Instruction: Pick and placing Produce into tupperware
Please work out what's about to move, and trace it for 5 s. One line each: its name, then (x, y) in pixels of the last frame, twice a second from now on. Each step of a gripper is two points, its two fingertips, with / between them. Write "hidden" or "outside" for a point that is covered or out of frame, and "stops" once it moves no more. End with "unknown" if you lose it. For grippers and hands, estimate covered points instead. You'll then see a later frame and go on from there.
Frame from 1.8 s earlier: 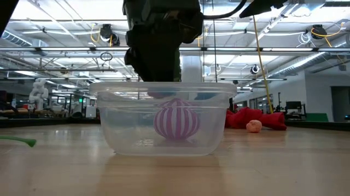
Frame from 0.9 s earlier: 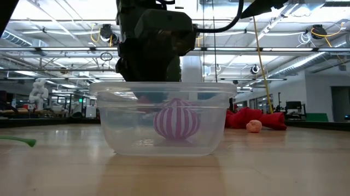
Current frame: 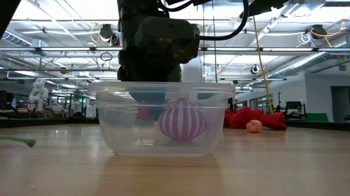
red strawberry: (147, 111) (147, 111) (148, 111) (152, 124) (154, 127) stops
robot's left gripper: (151, 121)/(158, 120) (151, 121)/(158, 120) (151, 121)/(158, 120) (153, 113)/(163, 110) (109, 56)/(117, 50) (37, 69)/(43, 67) outside outside outside outside outside

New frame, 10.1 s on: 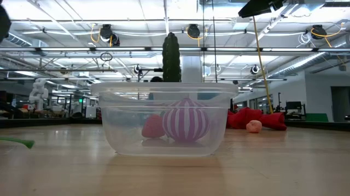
red bell pepper: hidden hidden hidden hidden hidden (46, 66) (118, 41) (152, 61) (162, 85) (163, 95) (157, 103)
robot's left gripper: outside outside outside outside outside (51, 74)/(42, 60) (133, 49)/(136, 30) (164, 70)/(169, 58) (169, 87)/(176, 79) (171, 99)/(178, 92) (171, 99)/(178, 92)
robot's right gripper: (238, 16)/(241, 17) (238, 16)/(241, 17) (238, 16)/(241, 17) (238, 16)/(241, 17) (238, 16)/(241, 17) (238, 16)/(241, 17) (239, 18)/(242, 18) (240, 19)/(242, 19) (241, 22)/(243, 22) stops

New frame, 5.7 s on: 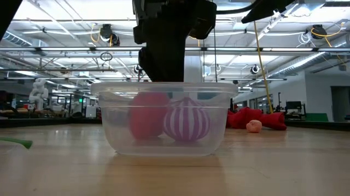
robot's left gripper: (170, 100)/(179, 90) (152, 52)/(156, 27) (54, 19)/outside (43, 26)/outside outside outside outside outside outside outside outside

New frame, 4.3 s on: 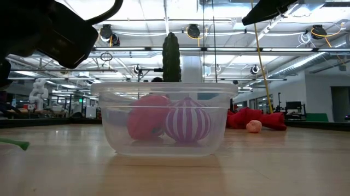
robot's left gripper: outside outside outside outside outside outside outside outside/(24, 83) outside outside outside

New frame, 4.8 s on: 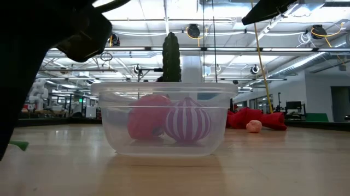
green-stemmed vegetable: (13, 143) (13, 143) (13, 143) (13, 142) (13, 147) (12, 151) (8, 149) (5, 146) (3, 134) (4, 108) (2, 53)

